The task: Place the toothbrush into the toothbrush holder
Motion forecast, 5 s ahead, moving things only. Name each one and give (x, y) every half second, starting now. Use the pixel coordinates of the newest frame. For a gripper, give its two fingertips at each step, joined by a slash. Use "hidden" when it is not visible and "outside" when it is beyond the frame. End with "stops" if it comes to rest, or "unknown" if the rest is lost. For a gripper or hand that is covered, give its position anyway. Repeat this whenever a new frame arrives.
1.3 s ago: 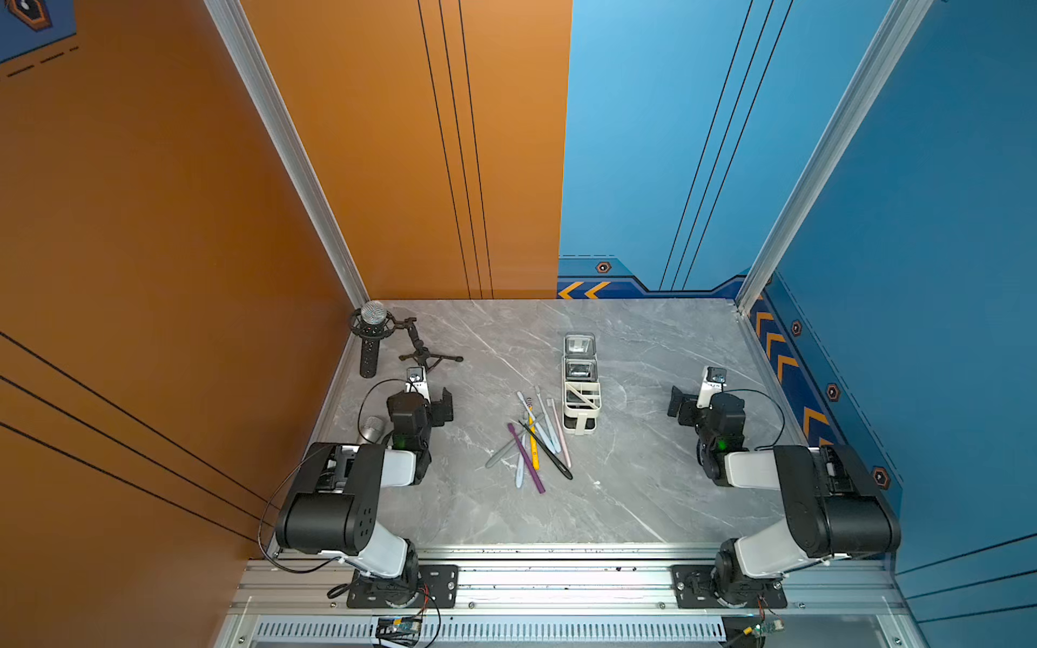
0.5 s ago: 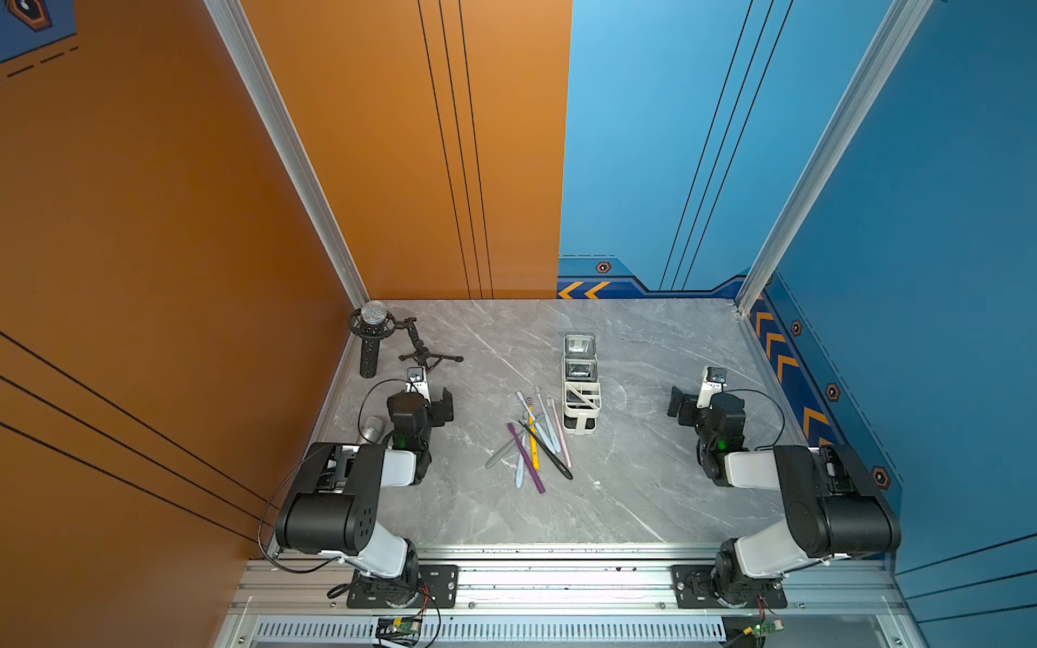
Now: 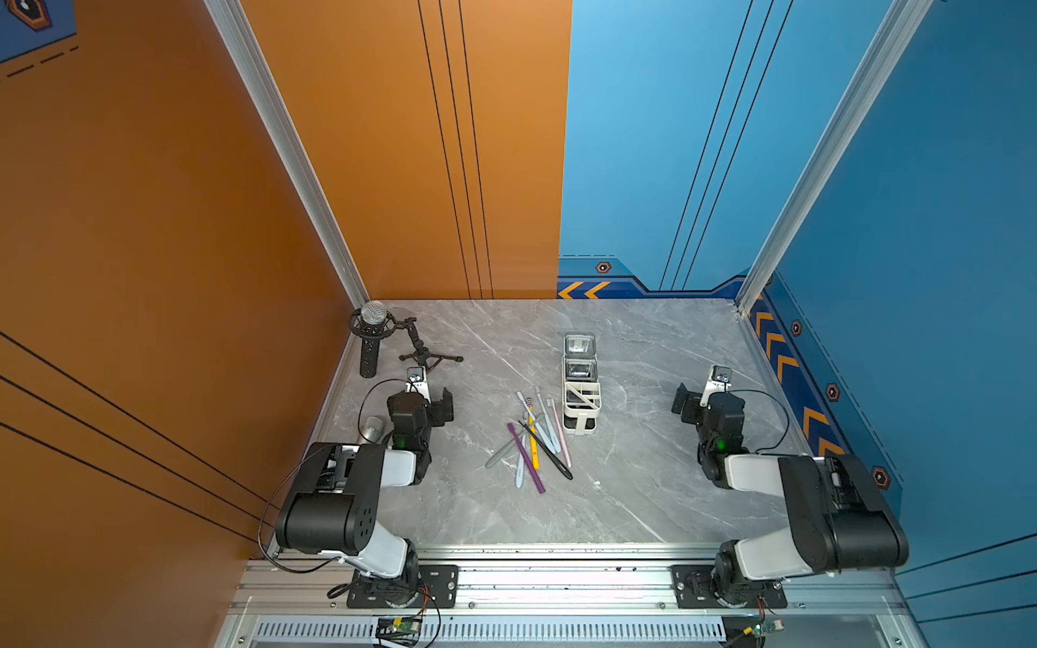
robot's left gripper: (407, 392)/(445, 390) (430, 377)/(474, 380) (435, 403)/(481, 406) (440, 426)/(484, 432) (438, 427)/(482, 431) (439, 434)/(481, 438) (438, 437)/(481, 440) (439, 438)/(481, 441) (446, 440)/(488, 445) (467, 432)/(507, 438) (476, 436)/(515, 442)
robot's right gripper: (683, 385)/(724, 393) (654, 362)/(698, 359) (591, 429)/(621, 407) (548, 480)/(569, 458) (523, 481)/(543, 461) (532, 473)/(550, 457) (534, 466)/(548, 456) (538, 460)/(545, 455) stops

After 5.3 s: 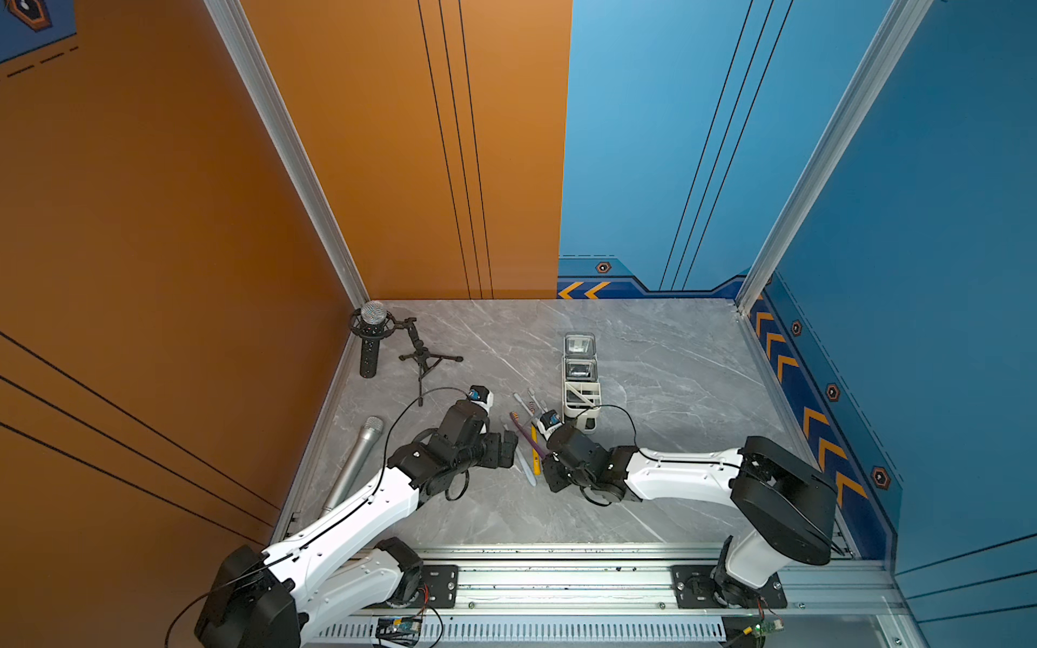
purple toothbrush: (531, 439) (531, 434) (531, 430) (527, 415) (527, 413) (523, 413) (522, 413) (514, 407) (554, 404) (587, 378) (595, 367)
robot's left gripper: (478, 434)/(516, 440) (480, 432)/(516, 436) (513, 418)/(534, 416) (528, 408)/(533, 407) (532, 405)/(536, 404) (527, 403)/(531, 402) (526, 400)/(529, 399) (516, 389)/(518, 389) (568, 390)/(571, 393) (597, 366)/(599, 369) (611, 349)/(613, 352)
robot's right gripper: (543, 463)/(547, 461) (543, 450)/(547, 448) (535, 451)/(538, 448) (538, 454)/(542, 452) (537, 454)/(541, 452) (535, 454)/(539, 452) (532, 456)/(536, 454) (565, 451)/(582, 444) (642, 435)/(684, 435) (654, 441)/(697, 443) (650, 444)/(696, 444)

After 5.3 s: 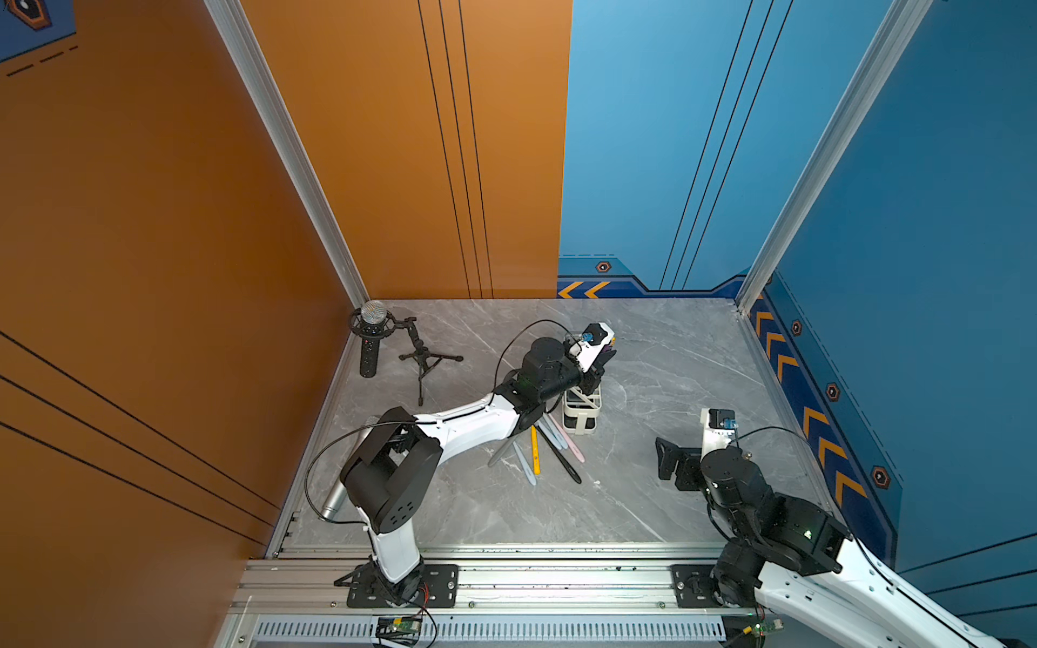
robot's left gripper: (613, 349)/(615, 352) (606, 365)/(608, 367) (599, 374)/(601, 376) (596, 368)/(607, 381) (594, 364)/(611, 382) (573, 372)/(596, 393) (555, 390)/(579, 411) (526, 405)/(550, 419) (509, 416)/(531, 426) (505, 427)/(525, 437) (505, 432)/(522, 441)
robot's right gripper: (657, 441)/(703, 442) (661, 440)/(707, 442) (664, 438)/(710, 442) (665, 438)/(711, 443) (658, 442)/(703, 444) (635, 449)/(677, 444) (658, 445)/(707, 444) (676, 439)/(726, 445) (665, 441)/(714, 447) (658, 442)/(704, 449) (656, 443)/(702, 450)

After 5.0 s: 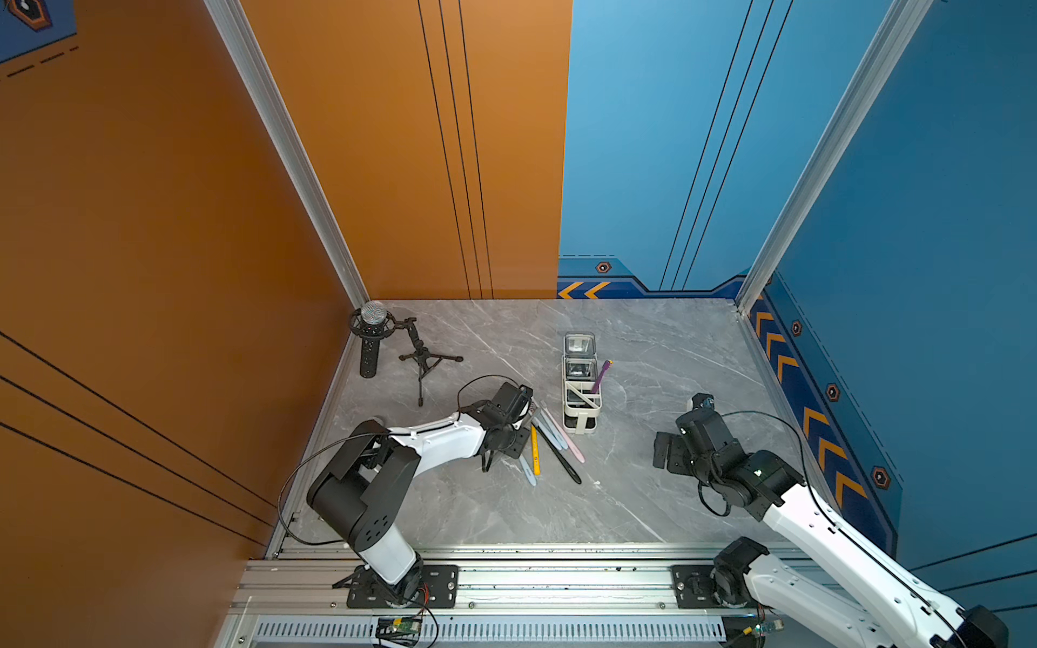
grey toothbrush: hidden hidden hidden hidden (520, 428) (538, 430) (554, 431) (559, 429) stops
robot's left gripper: (505, 433)/(522, 441) (506, 433)/(517, 439) (509, 435)/(514, 438) (512, 427)/(516, 429) (511, 424)/(515, 426) (528, 428)/(531, 431) (549, 440)/(552, 444) (551, 443)/(554, 447) (554, 439)/(557, 443) stops
robot's right gripper: (656, 443)/(701, 450) (661, 441)/(706, 450) (662, 444)/(707, 453) (662, 444)/(706, 454) (651, 439)/(693, 448) (619, 430)/(654, 431) (576, 434)/(611, 426) (567, 426)/(599, 418) (562, 416)/(587, 412) (565, 409)/(579, 407) (565, 405)/(567, 405)

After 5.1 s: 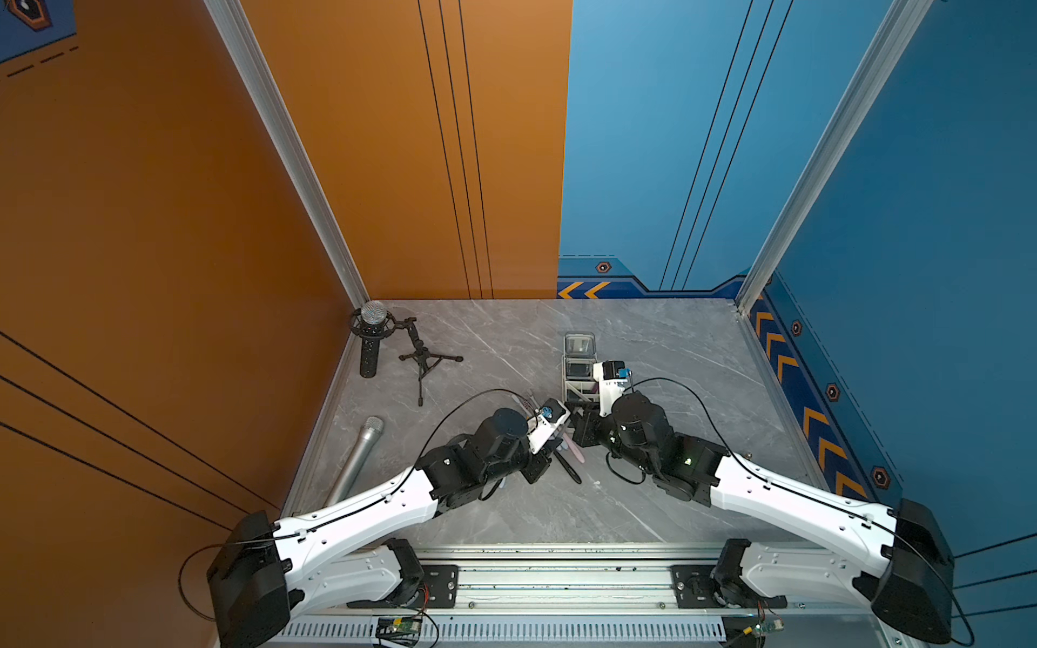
grey toothbrush: (564, 428) (579, 420) (607, 385) (600, 374) (595, 369) (594, 364) (593, 360) hidden hidden hidden hidden
robot's left gripper: (553, 433)/(561, 442) (533, 429)/(552, 451) (521, 430)/(543, 452) (517, 428)/(541, 450) stops
robot's right gripper: (566, 405)/(569, 404) (585, 393)/(588, 393) (618, 354)/(621, 354) (605, 349)/(608, 349) (600, 346)/(602, 346) (604, 336)/(607, 336) (595, 340)/(598, 340) (587, 347)/(589, 347) (584, 353)/(587, 353) (580, 354)/(590, 355) (569, 358)/(595, 357)

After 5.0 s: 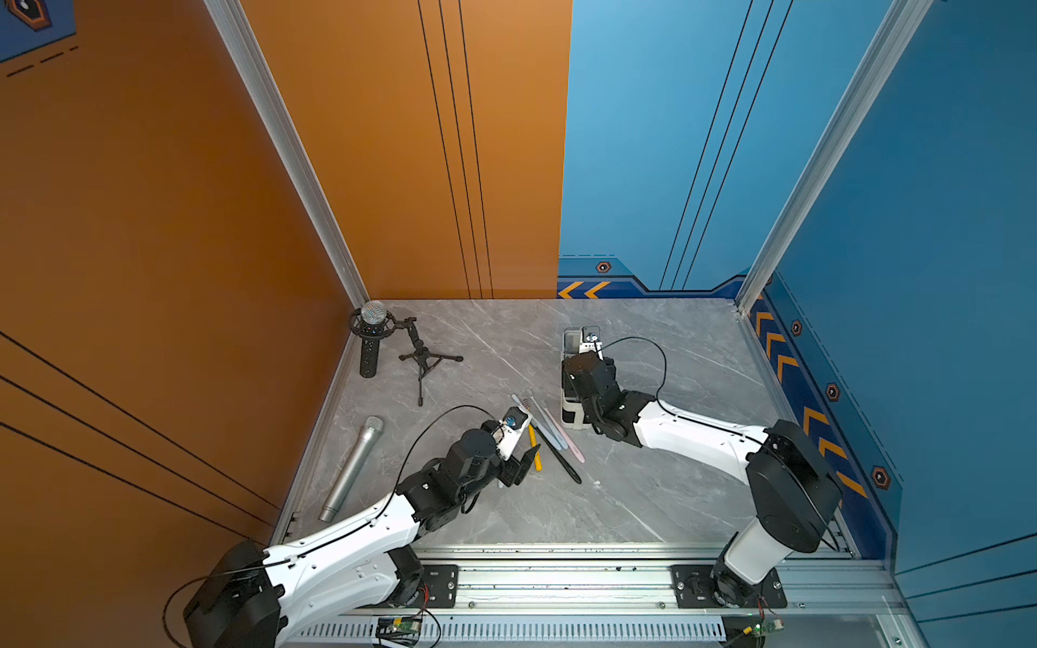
light blue toothbrush: (507, 458) (507, 458) (507, 458) (507, 458) (507, 458) (507, 458) (507, 457) (506, 456) (508, 450) (524, 432) (531, 428)
robot's left gripper: (512, 424)/(538, 446) (492, 430)/(517, 439) (499, 439)/(520, 445) (505, 450)/(522, 454) (504, 455)/(520, 458) (505, 455)/(510, 456) (503, 460)/(507, 462) (506, 456)/(509, 457) (507, 453)/(511, 454) (523, 439)/(527, 441) (533, 439)/(537, 441)
robot's right gripper: (569, 358)/(595, 357) (587, 341)/(618, 343) (609, 364)/(639, 367) (629, 377)/(658, 384) (640, 381)/(669, 389) (645, 385)/(673, 394) (640, 391)/(666, 400) (623, 400)/(650, 408) (591, 404)/(615, 408) (550, 404)/(572, 402) (541, 399)/(561, 398)

